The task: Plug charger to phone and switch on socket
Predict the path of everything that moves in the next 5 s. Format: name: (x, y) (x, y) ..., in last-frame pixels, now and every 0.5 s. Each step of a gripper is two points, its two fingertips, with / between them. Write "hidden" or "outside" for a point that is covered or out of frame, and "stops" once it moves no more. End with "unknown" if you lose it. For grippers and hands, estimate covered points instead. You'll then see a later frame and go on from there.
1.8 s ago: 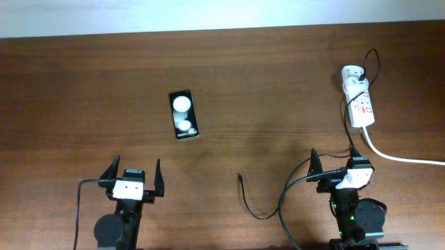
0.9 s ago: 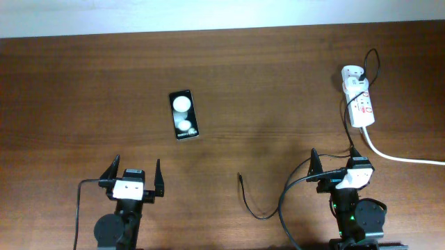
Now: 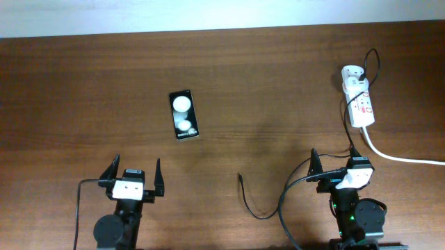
robot's left gripper: (119, 157)/(157, 160) (115, 133)/(155, 138) (140, 109)/(168, 112) (147, 110)/(182, 110) (166, 107)/(198, 99) (169, 112)/(199, 105) (164, 111)/(194, 102) (171, 115)/(200, 108) (170, 117)/(199, 111) stops

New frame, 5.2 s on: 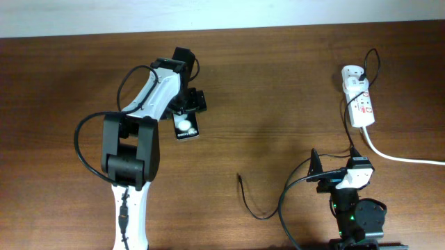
black smartphone: (184, 115) (184, 115) (184, 115) (184, 115) (184, 115) (184, 115) (184, 114) (194, 107) (207, 84) (210, 78) (210, 78)
robot's left gripper: (171, 119)/(199, 112) (171, 120)/(199, 113) (172, 120)/(198, 113) (173, 120)/(197, 114) (174, 120)/(196, 114) (175, 120)/(195, 114) (174, 121)/(195, 116) (184, 112)/(205, 105) (206, 91)/(211, 71) (210, 87)/(210, 61) (210, 87)/(210, 61)

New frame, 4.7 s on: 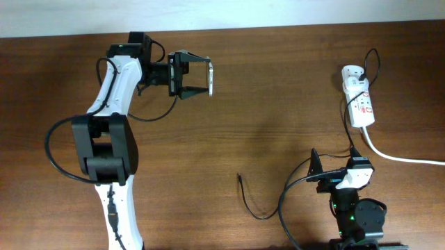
black smartphone: (210, 78) (210, 78) (210, 77) (204, 75) (198, 72) (207, 69) (229, 67) (261, 67) (273, 68) (277, 70) (281, 71)
robot's left gripper: (210, 87)/(210, 61) (210, 87)/(210, 61) (210, 87)/(210, 61) (207, 93)/(210, 69) (196, 81)/(199, 60) (194, 81)/(198, 60) (229, 73)/(235, 52) (256, 78)/(264, 56) (272, 82)/(281, 60) (277, 85)/(286, 63) (277, 85)/(286, 62)
robot's right gripper: (314, 150)/(350, 148) (314, 150)/(350, 148) (314, 150)/(350, 148) (314, 150)/(350, 148) (310, 148)/(347, 142) (287, 100)/(317, 96) (252, 95)/(275, 87) (261, 87)/(288, 83) (265, 83)/(291, 84) (273, 86)/(282, 87) (280, 84)/(281, 84)

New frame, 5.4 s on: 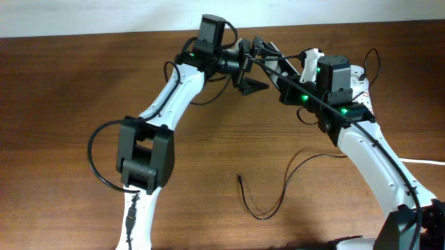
black smartphone: (282, 67) (280, 55) (257, 53) (244, 55) (244, 54) (211, 46) (169, 40) (161, 48) stops
robot's left gripper: (270, 85)/(282, 55) (232, 54)/(240, 26) (226, 40)/(233, 12) (231, 40)/(236, 9) (243, 41)/(248, 17) (246, 30)/(246, 29) (167, 20)/(167, 19) (168, 25)/(168, 24) stops
robot's right gripper: (280, 80)/(280, 80) (278, 67)/(278, 68) (253, 56)/(253, 56) (238, 61)/(238, 61) (241, 58)/(241, 58) (242, 50)/(241, 62) (231, 59)/(245, 77) (236, 170)/(268, 168) (233, 189)/(264, 185) (235, 192)/(256, 189) (239, 187)/(251, 185)

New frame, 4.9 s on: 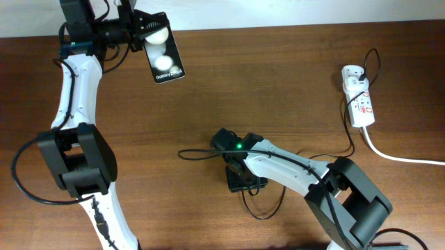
black smartphone: (161, 48) (161, 48) (161, 48) (162, 47) (169, 47) (181, 49) (169, 40) (172, 46) (173, 47) stops
black charger cable: (317, 156) (317, 156) (317, 156) (294, 139) (279, 119) (275, 116) stops
robot's left gripper: (168, 24)/(168, 24) (168, 24)/(168, 24) (168, 24)/(168, 24) (168, 24)/(168, 23) (176, 24)/(176, 23) (189, 26)/(189, 25) (175, 14)/(174, 14) (177, 21)/(177, 21) (179, 22)/(179, 22) stops
robot's right gripper: (238, 187)/(253, 184) (240, 186)/(248, 185) (243, 184)/(243, 184) (208, 151)/(208, 151) (190, 114)/(190, 114) (187, 96)/(187, 96) (186, 92)/(186, 92) (185, 97)/(185, 97) (185, 93)/(185, 93) stops

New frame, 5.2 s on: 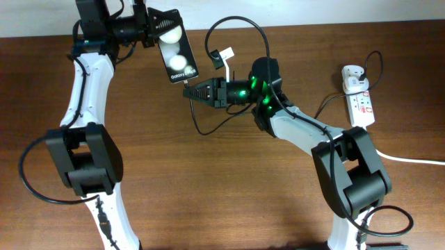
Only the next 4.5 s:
black smartphone: (176, 46) (167, 43) (171, 44) (175, 45) (176, 45) (176, 45) (177, 46) (180, 47) (174, 48) (166, 47)
robot's right gripper: (185, 92)/(185, 92) (185, 93)/(185, 93) (185, 93)/(185, 93) (185, 92)/(185, 92) (185, 92)/(185, 92) (185, 92)/(185, 92) (185, 92)/(185, 92) (186, 90)/(186, 90) (190, 79)/(190, 83) (222, 86)/(232, 98)

